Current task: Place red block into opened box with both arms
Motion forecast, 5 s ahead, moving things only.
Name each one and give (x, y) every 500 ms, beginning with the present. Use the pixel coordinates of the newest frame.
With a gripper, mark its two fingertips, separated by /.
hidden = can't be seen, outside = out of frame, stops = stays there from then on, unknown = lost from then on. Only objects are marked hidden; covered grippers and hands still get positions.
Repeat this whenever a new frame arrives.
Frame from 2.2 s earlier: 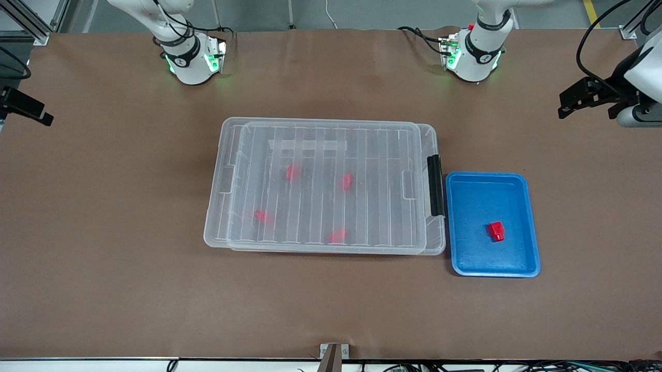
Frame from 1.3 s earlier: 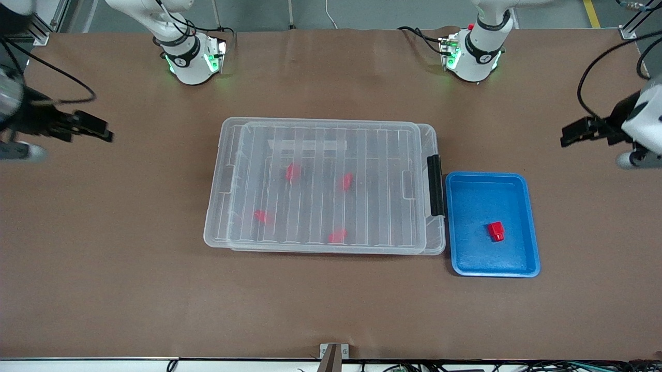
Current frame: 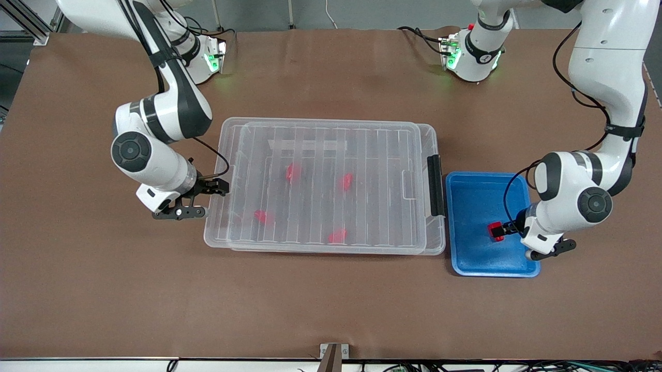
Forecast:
red block: (496, 231) (496, 233) (495, 236) (479, 225) (463, 215) (446, 204) hidden hidden hidden hidden hidden
clear plastic lid: (317, 185) (311, 185) (304, 185) (290, 185) (275, 185) (260, 185) stops
robot's left gripper: (494, 233)/(520, 225) (487, 233)/(508, 226) (485, 231)/(494, 228) (493, 233)/(503, 230) (480, 215)/(492, 213) (439, 197)/(451, 195) (404, 184)/(416, 182) (388, 180)/(399, 179) (388, 183)/(398, 183) (384, 186)/(395, 186) (375, 191)/(399, 191)
robot's right gripper: (192, 195)/(223, 193) (190, 196)/(221, 194) (176, 199)/(207, 196) (162, 200)/(193, 195) (141, 201)/(172, 195) (129, 200)/(160, 193) (98, 185)/(133, 184) (24, 134)/(63, 142) (8, 125)/(47, 134) stops

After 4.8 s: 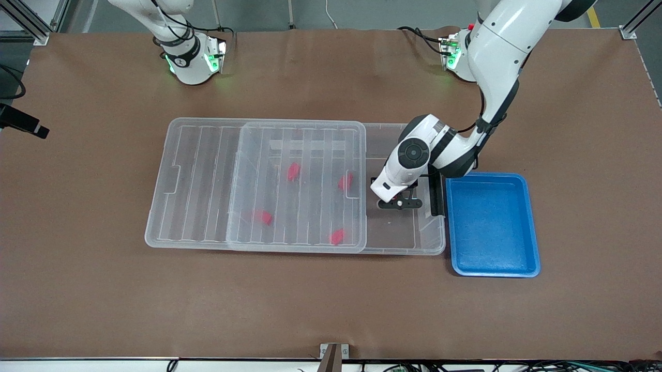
clear plastic lid: (259, 185) (259, 185) (259, 185) (259, 185) (259, 185) (259, 185) (259, 185) (266, 185) (283, 184) (302, 185) (313, 185)
robot's left gripper: (380, 189)/(396, 189) (377, 192)/(405, 191) (398, 187)/(431, 185) (492, 186)/(535, 183) (539, 154)/(586, 152) (558, 133)/(603, 133) (555, 125)/(600, 125) (553, 112)/(599, 111) (562, 113)/(607, 112) stops
robot's right gripper: (8, 125)/(47, 134) (7, 125)/(46, 134) (7, 125)/(46, 134) (34, 161)/(51, 160) (101, 187)/(101, 187) (134, 191)/(134, 190) (147, 191)/(148, 191) (161, 191)/(162, 191) (180, 190)/(180, 190) (198, 190)/(199, 190) (210, 192)/(211, 192)

